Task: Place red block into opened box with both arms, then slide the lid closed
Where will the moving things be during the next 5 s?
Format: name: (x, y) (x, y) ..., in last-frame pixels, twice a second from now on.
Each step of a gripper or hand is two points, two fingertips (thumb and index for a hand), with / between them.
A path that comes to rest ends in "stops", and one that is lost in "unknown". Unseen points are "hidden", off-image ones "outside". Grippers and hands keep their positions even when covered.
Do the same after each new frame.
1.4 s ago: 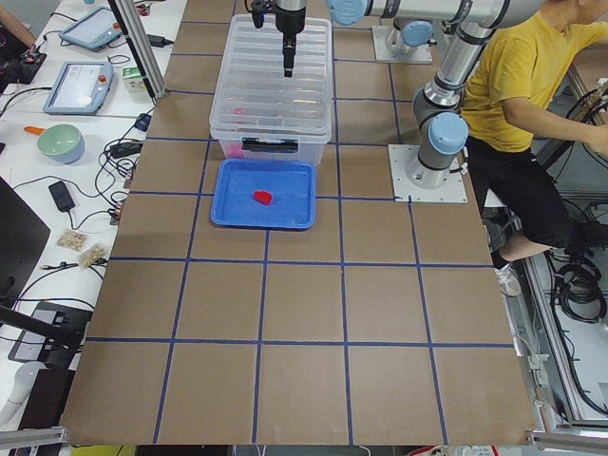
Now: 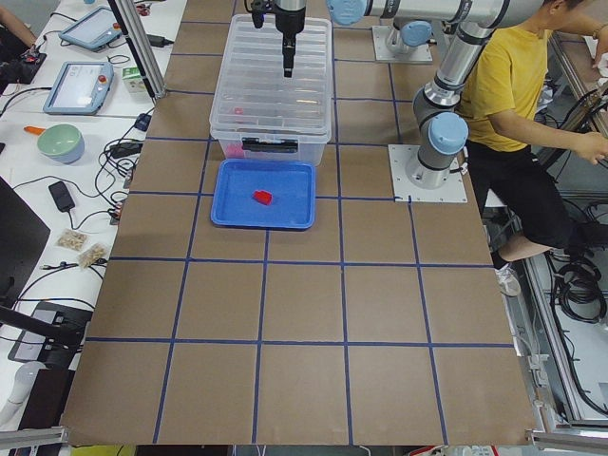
clear plastic box lid: (275, 74) (275, 74) (275, 74) (275, 74) (275, 72) (276, 68) (277, 58) (278, 47) (278, 40) stops
human hand on the right: (595, 61)/(600, 68) outside outside outside outside (579, 41)/(576, 48) outside outside outside (596, 65)/(602, 69) outside
robot's right gripper: outside (286, 10)/outside (283, 18)/(287, 7) (282, 22)/(285, 11) (282, 25)/(285, 14) (281, 21)/(285, 9) (280, 11)/outside (280, 7)/outside (281, 2)/outside outside outside

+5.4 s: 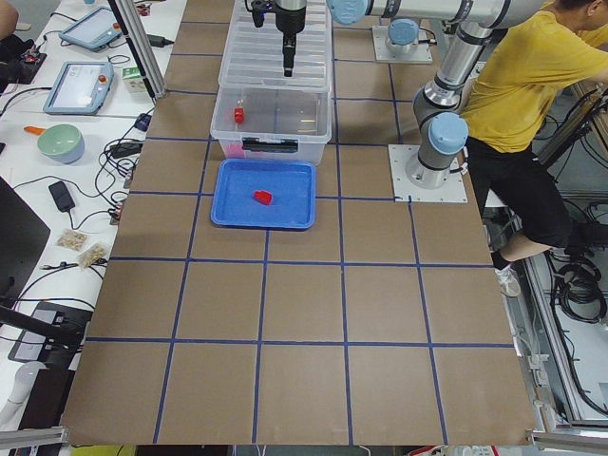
red block: (262, 198) (262, 198) (262, 198) (262, 198) (262, 198) (262, 198) (262, 198) (262, 198) (261, 195) (257, 182) (254, 169)
robot's left gripper: (288, 77)/(289, 58) (281, 87)/(284, 67) (270, 126)/(277, 103) (263, 176)/(275, 152) (262, 208)/(273, 186) (258, 200)/(266, 177) (256, 205)/(264, 183) (260, 208)/(266, 186) (261, 208)/(267, 188) (261, 202)/(263, 193) (254, 177)/(257, 168)

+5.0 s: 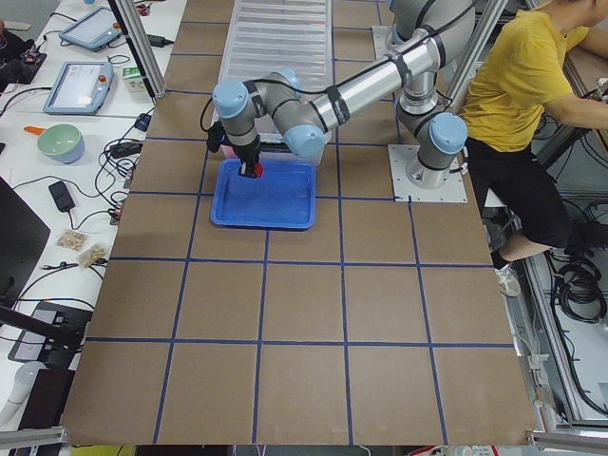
red block: (254, 170) (261, 112) (267, 113) (274, 121) (280, 128) (281, 130) (281, 131) hidden hidden hidden hidden
human hand on the left: outside outside outside outside (603, 141)/(603, 154) (574, 132)/(575, 143) (558, 127)/(561, 137) outside outside outside outside
robot's left gripper: (255, 179)/(257, 170) (260, 120)/(262, 111) (272, 116)/(273, 108) (275, 129)/(276, 122) (283, 136)/(283, 129) (285, 137)/(286, 130) (283, 142)/(284, 135) (283, 145)/(284, 134) (277, 146)/(278, 127) (271, 118)/(271, 99) (272, 92)/(273, 72)

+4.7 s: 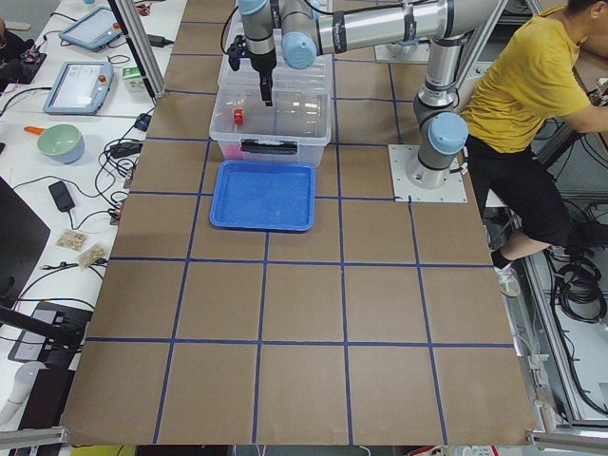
clear plastic box lid: (278, 37) (278, 37) (278, 37) (278, 37) (278, 37) (278, 37) (278, 47) (277, 58) (276, 68) (276, 71) (275, 74)
green-handled reacher tool: hidden hidden hidden (600, 183) (528, 246) (513, 220) (512, 218) (511, 217) (509, 215) (510, 220) (511, 224)
human hand on the left: outside outside outside (561, 155)/(564, 168) (535, 151)/(528, 166) (536, 155)/(527, 170) (536, 161)/(529, 175) (536, 167)/(530, 180) (536, 174)/(532, 185) stops
human hand on the right: outside outside outside (547, 121)/(553, 123) (530, 136)/(534, 147) (525, 140)/(533, 149) (529, 145)/(535, 156) (534, 151)/(537, 162) (538, 157)/(540, 169) (540, 165)/(541, 177) (541, 171)/(542, 183)
robot's left gripper: (270, 107)/(270, 87) (277, 82)/(278, 62) (281, 70)/(283, 52) (280, 70)/(282, 52) (283, 73)/(285, 54) stops
robot's right gripper: outside outside outside outside outside outside outside (286, 9)/outside (285, 19)/(288, 7) (285, 22)/(288, 11) (286, 25)/(288, 14)

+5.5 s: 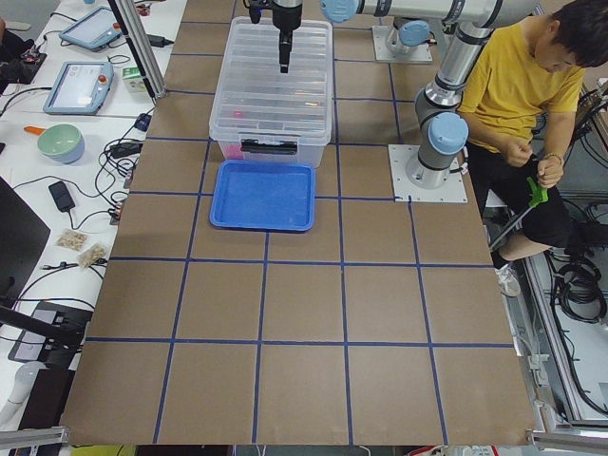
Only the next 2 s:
human hand on the left: (530, 153)/(525, 162) (564, 74)/(570, 74) (563, 66)/(570, 65) (558, 66)/(564, 65) (553, 66)/(560, 65)
human hand on the right: (540, 173)/(541, 183) (535, 169)/(537, 179) (543, 171)/(545, 180) (553, 174)/(555, 183) (561, 176)/(563, 184)
robot's right gripper: (280, 17)/(283, 5) outside outside stops

